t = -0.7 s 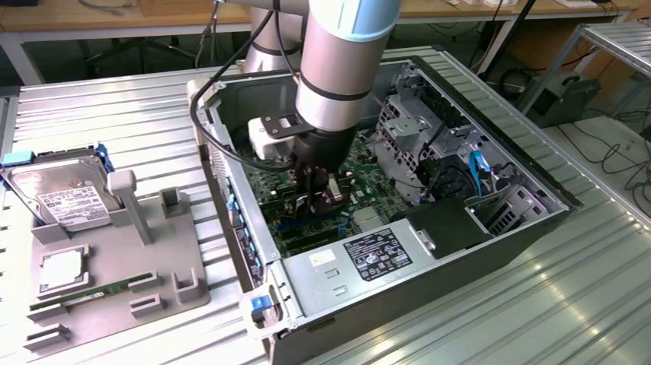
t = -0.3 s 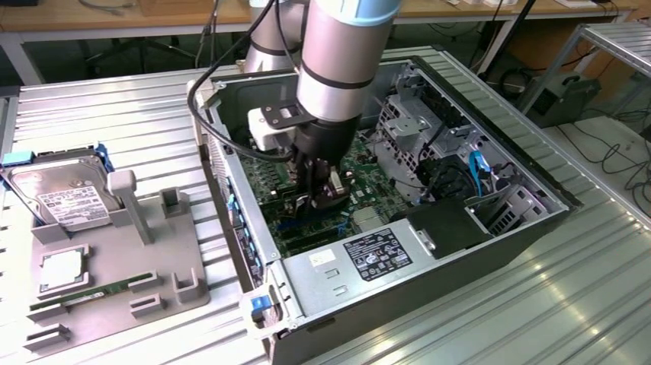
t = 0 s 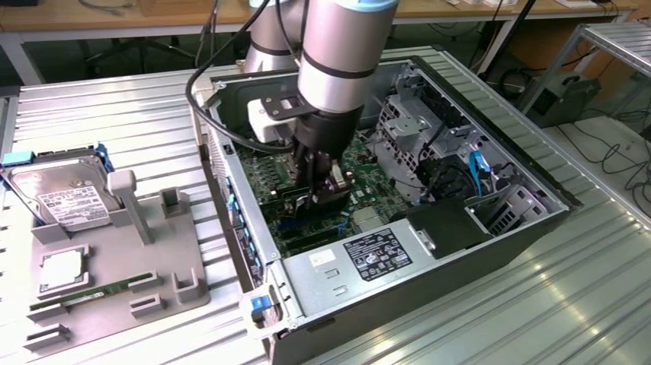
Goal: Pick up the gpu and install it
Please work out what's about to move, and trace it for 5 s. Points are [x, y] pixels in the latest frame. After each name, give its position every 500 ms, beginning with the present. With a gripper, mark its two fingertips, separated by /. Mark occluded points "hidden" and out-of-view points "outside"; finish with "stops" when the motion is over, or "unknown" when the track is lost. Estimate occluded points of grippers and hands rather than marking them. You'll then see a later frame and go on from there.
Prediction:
gripper: [303, 184]/[314, 202] [305, 180]/[315, 197] [317, 182]/[321, 189] [327, 182]/[327, 183] [327, 182]/[327, 183] [327, 182]/[327, 183] [307, 187]/[307, 187] [301, 189]/[301, 190] [297, 193]/[297, 193] stops

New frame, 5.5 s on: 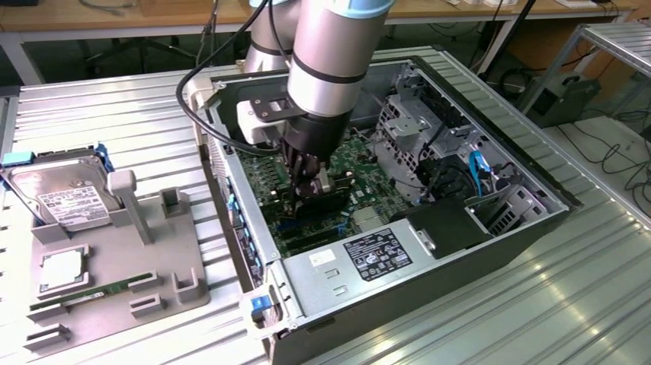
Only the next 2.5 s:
gripper: [295, 197]/[295, 198] [295, 198]/[296, 199] [296, 196]/[296, 196] [300, 190]/[300, 190] [309, 186]/[309, 187] [313, 184]/[313, 185]

